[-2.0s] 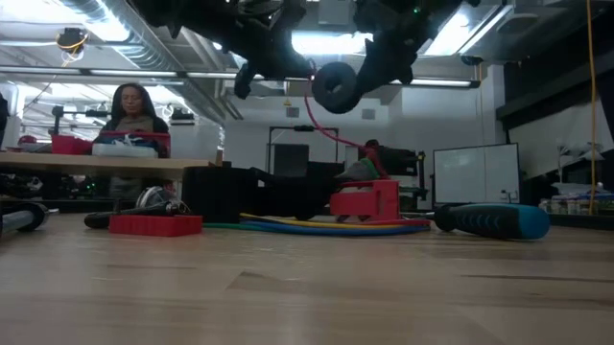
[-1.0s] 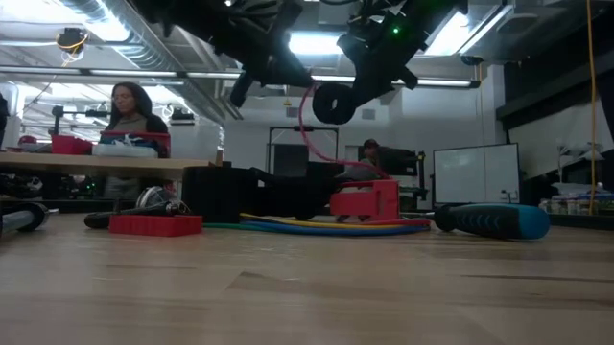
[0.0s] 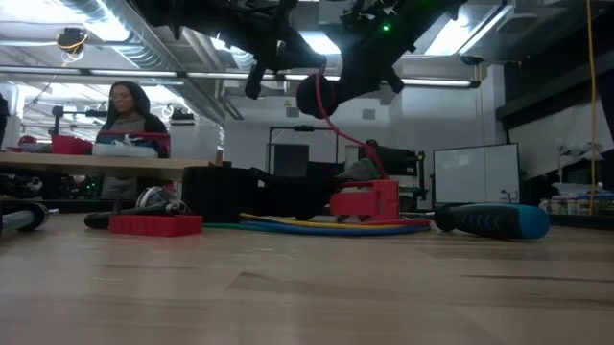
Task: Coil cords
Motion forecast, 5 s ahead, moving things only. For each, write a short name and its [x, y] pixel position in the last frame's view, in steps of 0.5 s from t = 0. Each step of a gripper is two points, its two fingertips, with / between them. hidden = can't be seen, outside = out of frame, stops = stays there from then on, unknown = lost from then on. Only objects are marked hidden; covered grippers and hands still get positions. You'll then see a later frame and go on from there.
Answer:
black spool: [318, 96] [306, 78] [307, 60] [324, 51] [338, 46] [353, 22] [355, 3] hidden hidden hidden hidden
red cord: [337, 130] [318, 139] [303, 145] [304, 143] [312, 138] [359, 112] [380, 90] [368, 55] [360, 49] [361, 61] [381, 31]
robot's left gripper: [324, 63]/[324, 63] [324, 68]/[324, 68] [306, 91]/[306, 91] [305, 86]/[305, 86] [314, 74]/[316, 72] [310, 82]/[319, 74] [326, 63]/[335, 53] [350, 56]/[358, 48] [358, 51]/[366, 43] [365, 44]/[372, 34] [367, 43]/[373, 32]
robot's right gripper: [332, 103]/[332, 103] [319, 91]/[319, 92] [316, 67]/[317, 67] [349, 58]/[350, 58] [356, 61]/[356, 62] [368, 28]/[368, 29] [364, 0]/[364, 1] outside outside stops

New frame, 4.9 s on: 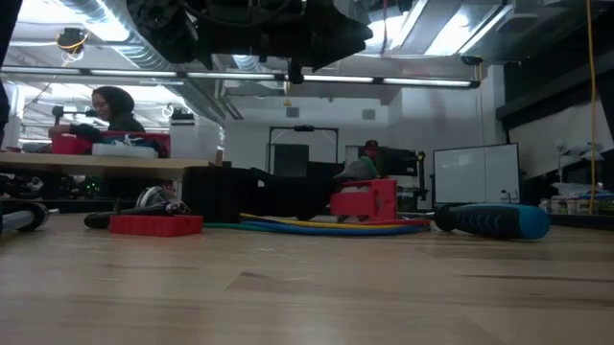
black spool: hidden hidden hidden hidden hidden [366, 0] [375, 21] [393, 48] [393, 80] [378, 106] [347, 92]
red cord: [384, 27] [371, 49] [371, 62] [384, 64] [373, 78] [363, 91] [356, 101] [351, 107] [363, 104] [373, 86] [373, 71]
robot's left gripper: [365, 46]/[371, 36] [368, 40]/[374, 29] [369, 37]/[375, 26] [369, 37]/[375, 26] [370, 35]/[373, 30] [364, 80]/[365, 80] [349, 104]/[349, 104] [332, 117]/[332, 117] [340, 95]/[340, 95] [345, 71]/[345, 71] [350, 62]/[350, 62]
robot's right gripper: outside outside outside outside outside outside [385, 30]/[385, 30] [408, 61]/[408, 62] [409, 97]/[409, 97] [393, 113]/[393, 113] [358, 100]/[358, 101]

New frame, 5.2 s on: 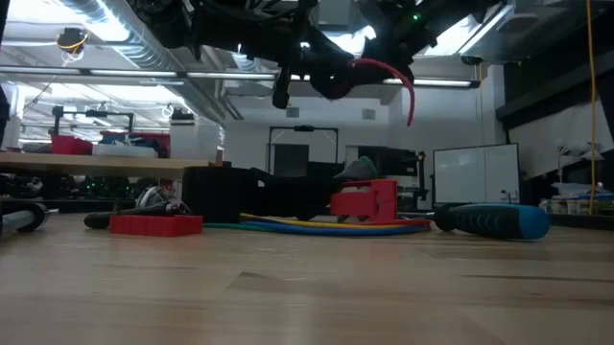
black spool: [332, 77] [336, 57] [340, 37] [345, 21] [350, 11] [348, 4] [351, 0] hidden [351, 0] [362, 7] [396, 46]
red cord: [370, 69] [364, 84] [358, 99] [372, 77] [398, 40] [404, 15] [399, 19] [387, 16] [383, 31] [388, 59] [386, 102]
robot's left gripper: [351, 61]/[351, 61] [345, 77]/[345, 77] [341, 79]/[342, 77] [338, 83]/[346, 73] [352, 58]/[359, 46] [362, 57]/[368, 43] [366, 58]/[375, 32] [366, 59]/[374, 37] [369, 50]/[370, 48] [362, 88]/[362, 88] [346, 126]/[346, 126]
robot's right gripper: [345, 84]/[345, 84] [342, 61]/[342, 61] [354, 49]/[354, 49] [360, 27]/[360, 28] [363, 15]/[363, 16] outside outside/[348, 0] outside outside [364, 16]/[364, 16] [412, 66]/[412, 66]

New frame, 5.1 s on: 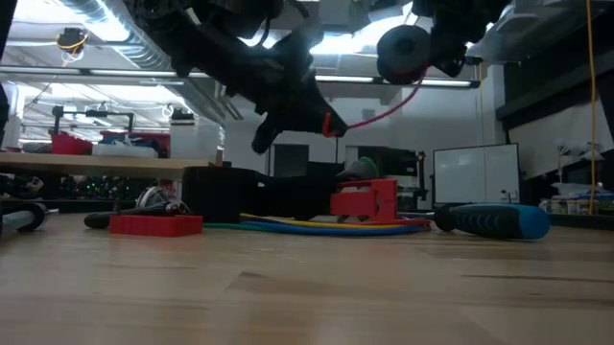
black spool: [404, 55] [427, 71] [413, 110] [385, 124] [344, 105] [330, 86] [336, 75] [342, 64] [346, 50] [353, 53] [359, 57]
red cord: [386, 111] [385, 121] [378, 101] [370, 85] [361, 74] [357, 73] [356, 76] [356, 79] [357, 74] [370, 66] [383, 59]
robot's left gripper: [343, 133]/[343, 133] [340, 136]/[340, 136] [357, 97]/[357, 97] [362, 78]/[362, 78] [367, 60]/[367, 60] [367, 67]/[367, 67] [360, 85]/[360, 85] [355, 88]/[355, 88] [357, 79]/[357, 79] [355, 82]/[360, 75] [356, 88]/[362, 79]
robot's right gripper: [417, 68]/[417, 68] [440, 83]/[440, 83] [430, 118]/[430, 118] [401, 137]/[401, 137] [353, 112]/[354, 112] [336, 88]/[336, 88] [350, 83]/[350, 84] [358, 73]/[358, 73] [362, 60]/[362, 60] [367, 62]/[367, 62] [370, 64]/[370, 64]

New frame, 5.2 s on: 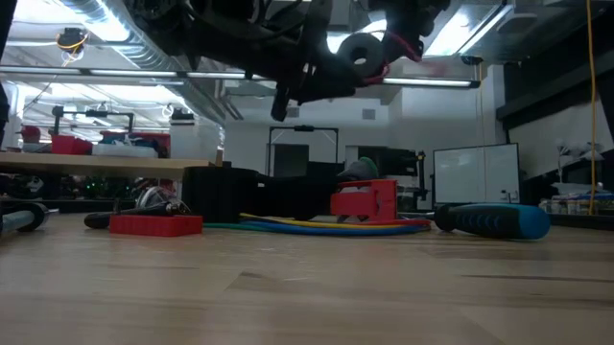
black spool: [362, 58] [358, 54] [347, 42] [343, 37] [341, 34] [338, 26] [335, 21] [334, 19] [332, 13] [332, 11] [338, 22]
red cord: [389, 56] [389, 53] [378, 43] [373, 39] [373, 38] [370, 34] [369, 29] [370, 23] [366, 15] [362, 16] [362, 30]
robot's left gripper: [355, 91]/[360, 83] [358, 94]/[365, 82] [358, 92]/[368, 74] [365, 76]/[375, 54] [369, 60]/[378, 36] [370, 56]/[378, 32] [370, 55]/[378, 32] [370, 55]/[378, 32] [370, 56]/[378, 33] [373, 47]/[375, 42] [373, 49]/[373, 49]
robot's right gripper: [375, 68]/[375, 68] [378, 69]/[378, 70] [355, 48]/[355, 48] [355, 51]/[355, 51] [354, 49]/[354, 49] [343, 33]/[343, 33] [349, 38]/[349, 39] [346, 31]/[346, 31] [341, 24]/[341, 24] [340, 23]/[340, 23] [344, 28]/[344, 28]

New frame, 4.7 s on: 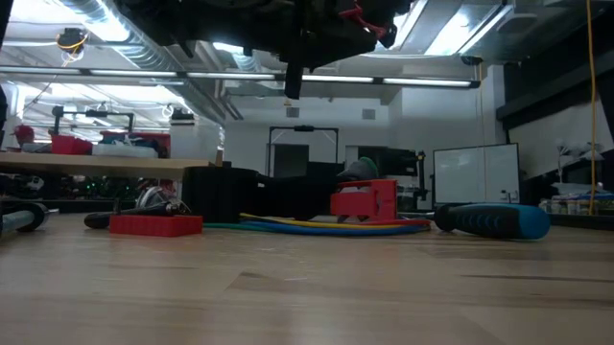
black spool: [332, 11] [342, 29] [368, 52] [376, 54] [366, 38] [363, 28] [356, 21] [347, 49] [350, 38] [351, 36] [349, 56]
red cord: [361, 17] [363, 39] [372, 66] [374, 73] [366, 63] [363, 57] [366, 47] [360, 51] [357, 57] stops
robot's left gripper: [374, 45]/[374, 44] [368, 72]/[368, 72] [346, 121]/[346, 121] [325, 151]/[325, 151] [331, 144]/[331, 144] [327, 147]/[327, 147] [342, 118]/[343, 118] [352, 103]/[352, 103] [330, 140]/[330, 140] [327, 148]/[333, 144] [335, 143]/[346, 125]
robot's right gripper: [342, 26]/[342, 27] [347, 37]/[347, 38] [391, 69]/[391, 70] [400, 73]/[400, 74] [374, 47]/[374, 47] [378, 33]/[378, 34] [369, 33]/[369, 34] [363, 57]/[363, 58] [364, 49]/[364, 49] [363, 43]/[363, 44] [364, 66]/[364, 66]

